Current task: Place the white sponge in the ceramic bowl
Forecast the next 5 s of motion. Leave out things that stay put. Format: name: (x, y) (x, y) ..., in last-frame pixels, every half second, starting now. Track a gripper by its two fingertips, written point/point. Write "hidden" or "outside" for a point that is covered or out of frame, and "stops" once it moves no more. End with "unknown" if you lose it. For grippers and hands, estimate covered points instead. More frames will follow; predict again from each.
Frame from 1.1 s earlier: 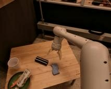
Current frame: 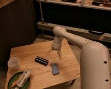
blue-gray sponge: (55, 69) (55, 69) (55, 69) (55, 69) (55, 69) (55, 69) (55, 69) (55, 69) (55, 70) (54, 71) (52, 68)
robot's right gripper: (59, 60)/(47, 55) (59, 60)/(47, 55) (59, 60)/(47, 56) (61, 60)/(49, 58) (61, 61)/(49, 60) (61, 65)/(49, 65) (60, 65)/(48, 66) (58, 66)/(47, 69) (57, 67)/(48, 70) (53, 69)/(51, 70) (50, 67)/(49, 67)

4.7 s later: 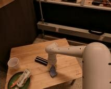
blue-gray sponge: (53, 71) (51, 66) (38, 62) (25, 70) (21, 73) (18, 76) (15, 78) (14, 81) (14, 83) (13, 85) (13, 85)
robot's right gripper: (52, 69)/(51, 69) (48, 64)/(47, 64) (35, 61)/(34, 61) (22, 70)/(21, 70) (21, 70)/(20, 71) (20, 71)/(19, 71) (9, 79)/(8, 80) (11, 82)/(10, 82) (10, 84)/(8, 85) (14, 82)/outside (18, 80)/outside

